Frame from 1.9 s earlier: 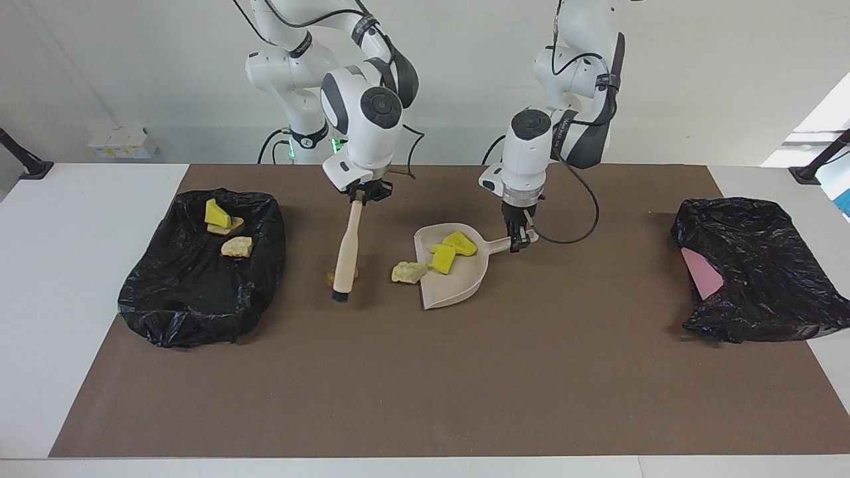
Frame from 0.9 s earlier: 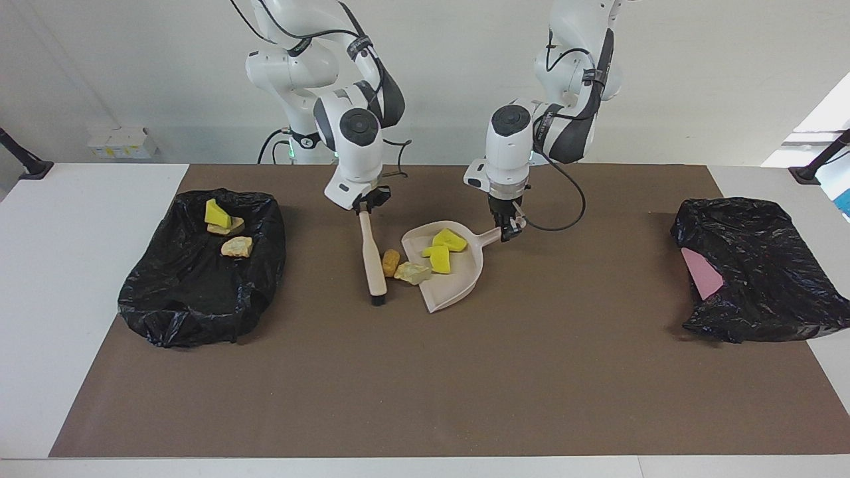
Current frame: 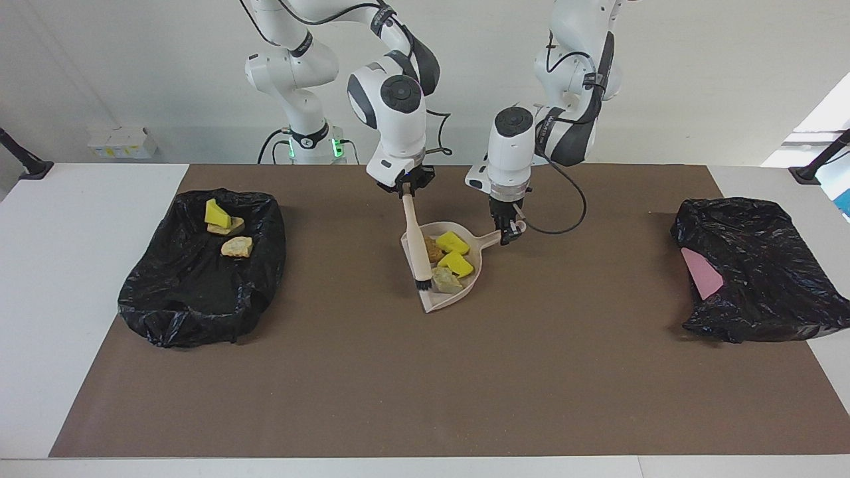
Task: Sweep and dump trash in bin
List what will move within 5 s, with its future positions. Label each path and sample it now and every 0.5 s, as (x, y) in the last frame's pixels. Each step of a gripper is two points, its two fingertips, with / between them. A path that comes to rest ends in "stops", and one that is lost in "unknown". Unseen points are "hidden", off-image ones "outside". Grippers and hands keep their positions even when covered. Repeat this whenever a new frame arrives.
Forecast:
beige hand brush: (416, 239) (423, 231) (433, 214) (442, 200) (444, 190) (445, 185) stops
pale pink dustpan: (445, 264) (462, 275) (488, 279) (539, 274) (614, 263) (702, 245) (764, 236) (796, 238) (815, 241) (824, 227) (792, 232)
brown potato: (433, 250) (446, 259) (471, 261) (521, 255) (594, 244) (678, 227) (736, 220) (758, 224) (748, 244) (747, 244) hidden
pale crumpled scrap: (445, 279) (461, 291) (487, 296) (539, 294) (614, 284) (701, 264) (755, 253) (778, 257) (777, 274) stops
yellow sponge piece: (452, 243) (469, 252) (496, 256) (548, 251) (622, 242) (708, 224) (770, 214) (793, 216) (782, 228) (766, 227) hidden
yellow sponge piece: (456, 264) (473, 275) (499, 280) (551, 275) (626, 267) (713, 248) (773, 237) (796, 241) (787, 253) (777, 249) hidden
robot's left gripper: (499, 236)/(504, 244) (518, 245)/(523, 254) (549, 251)/(554, 261) (607, 249)/(613, 260) (686, 242)/(692, 254) (776, 224)/(784, 234) outside outside outside outside outside
robot's right gripper: (401, 196)/(411, 195) (413, 188)/(423, 188) (423, 173)/(433, 173) (434, 158)/(443, 158) (437, 150)/(446, 150) (436, 151)/(446, 151) (430, 160)/(452, 160) (385, 195)/(421, 199) (326, 204)/(368, 209) (285, 187)/(329, 194) (252, 169)/(298, 176)

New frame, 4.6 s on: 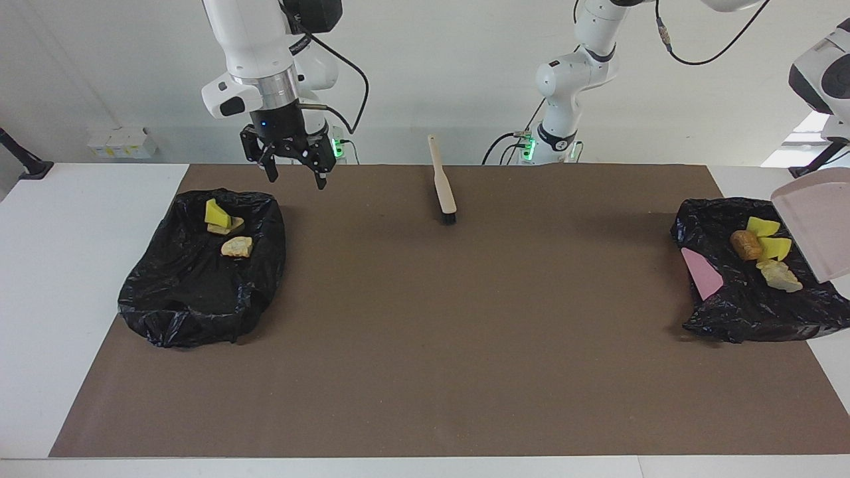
pale pink dustpan: (826, 223) (780, 235) (721, 250) (651, 263) (594, 270) (544, 279) (492, 310) (466, 314) stops
robot's left gripper: outside outside (772, 181)/(787, 189) (676, 195)/(692, 200) (604, 200)/(619, 204) (545, 209)/(559, 211) (488, 246)/(501, 248) (456, 259)/(468, 260) (452, 258)/(483, 257) (504, 265)/(542, 260) (574, 258)/(614, 254)
robot's right gripper: (276, 180)/(321, 187) (242, 165)/(289, 171) (218, 157)/(266, 163) (211, 157)/(259, 160) stops

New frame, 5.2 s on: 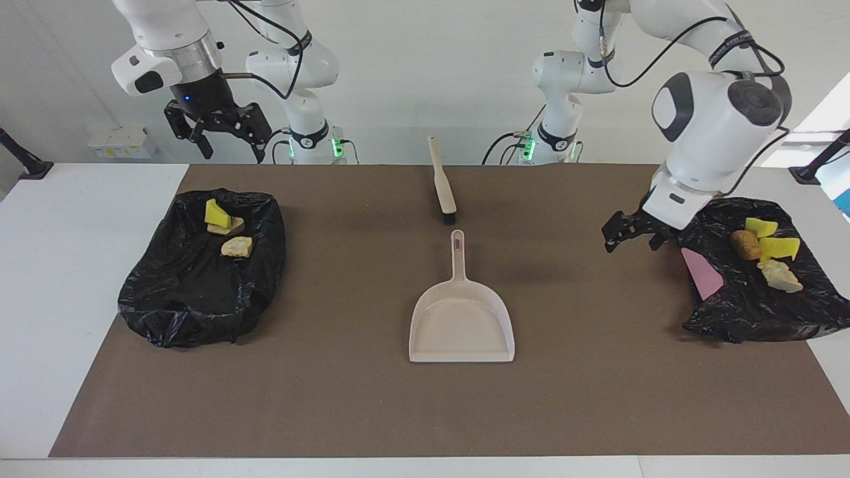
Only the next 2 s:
robot's left gripper: (609, 249)/(650, 247) (658, 214)/(700, 212) (653, 199)/(696, 198) (656, 187)/(701, 187) (657, 187)/(701, 187)

